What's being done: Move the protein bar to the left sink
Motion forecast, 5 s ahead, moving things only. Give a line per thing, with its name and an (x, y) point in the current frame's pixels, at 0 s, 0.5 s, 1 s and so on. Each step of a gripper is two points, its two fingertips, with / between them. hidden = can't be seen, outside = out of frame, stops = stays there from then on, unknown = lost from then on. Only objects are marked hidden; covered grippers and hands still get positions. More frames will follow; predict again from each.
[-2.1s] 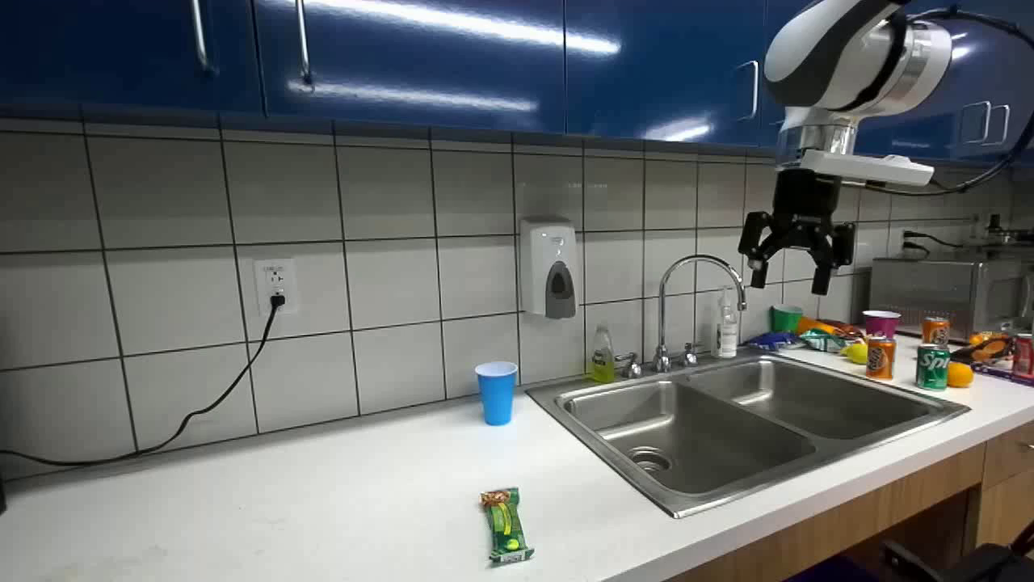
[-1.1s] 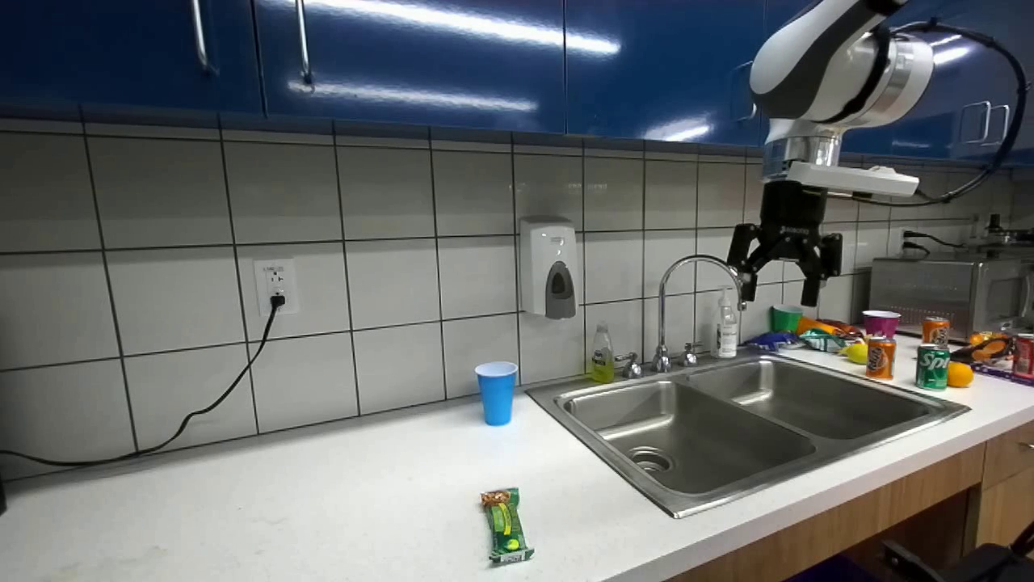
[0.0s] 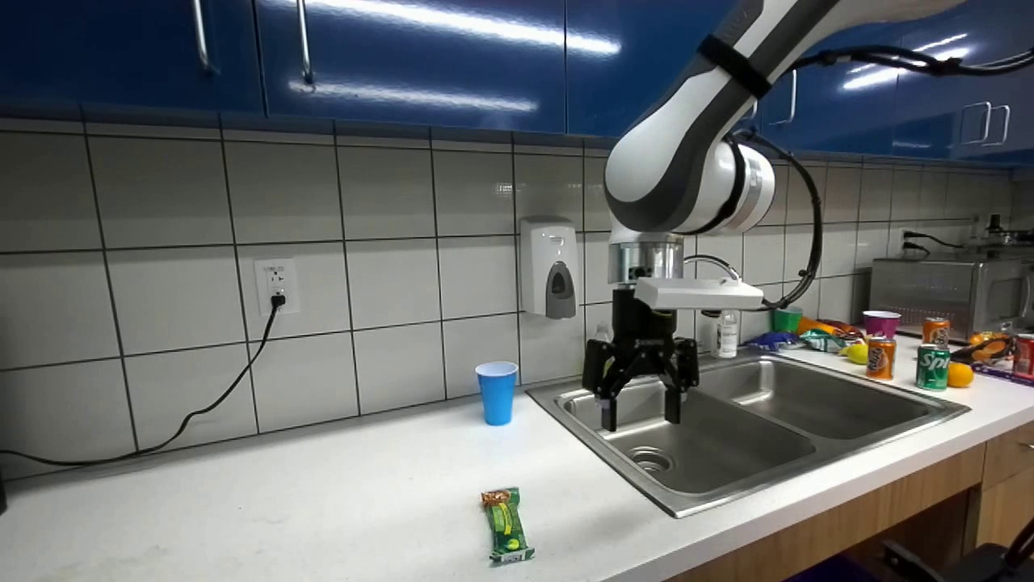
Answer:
gripper: (668, 420)/(612, 428) (616, 464)/(557, 477) (569, 494)/(507, 510) (540, 504)/(479, 520) (530, 510)/(471, 527) (530, 512)/(473, 528) (529, 512)/(473, 527) (531, 508)/(476, 522) (533, 509)/(477, 523) (523, 519)/(487, 529) (521, 519)/(496, 526)

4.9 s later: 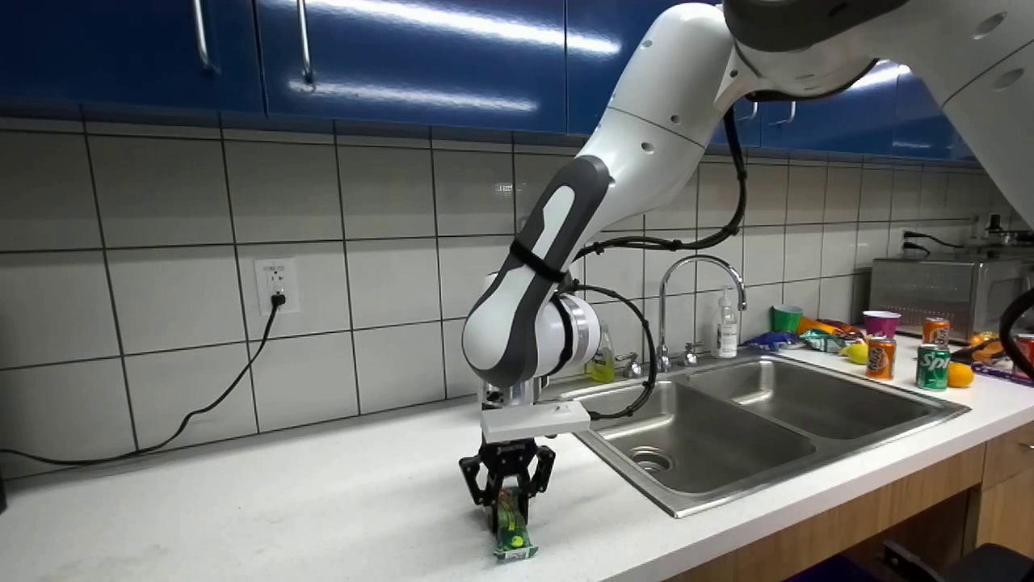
green wrapped protein bar: (511, 524) (497, 504) (494, 469) (531, 429) (581, 401) (626, 390) (663, 390) (681, 402) (687, 423) (686, 444) (680, 460)
gripper: (521, 520)/(496, 526) (508, 503)/(483, 510) (502, 469)/(478, 475) (538, 432)/(515, 435) (588, 403)/(566, 404) (635, 393)/(613, 393) (676, 392)/(654, 392) (693, 405)/(672, 405) (698, 426)/(677, 426) (696, 444)/(675, 445) (690, 461)/(669, 462)

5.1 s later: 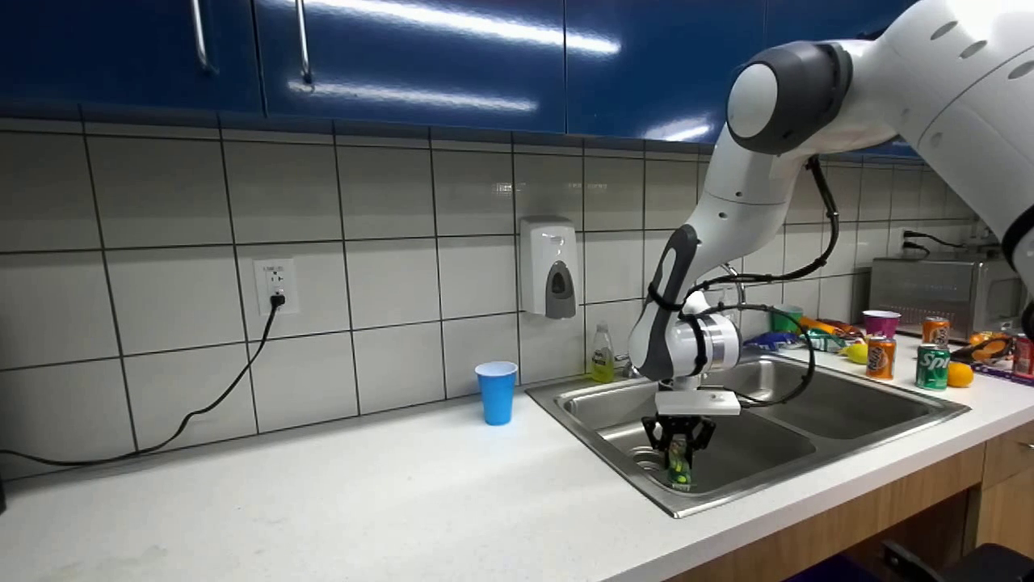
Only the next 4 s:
gripper: (688, 465)/(668, 466) (684, 479)/(664, 480) (683, 489)/(664, 490) (690, 488)/(657, 490) (686, 466)/(645, 468) (685, 440)/(644, 442) (685, 423)/(642, 425) (683, 415)/(639, 418) (675, 410)/(630, 415)

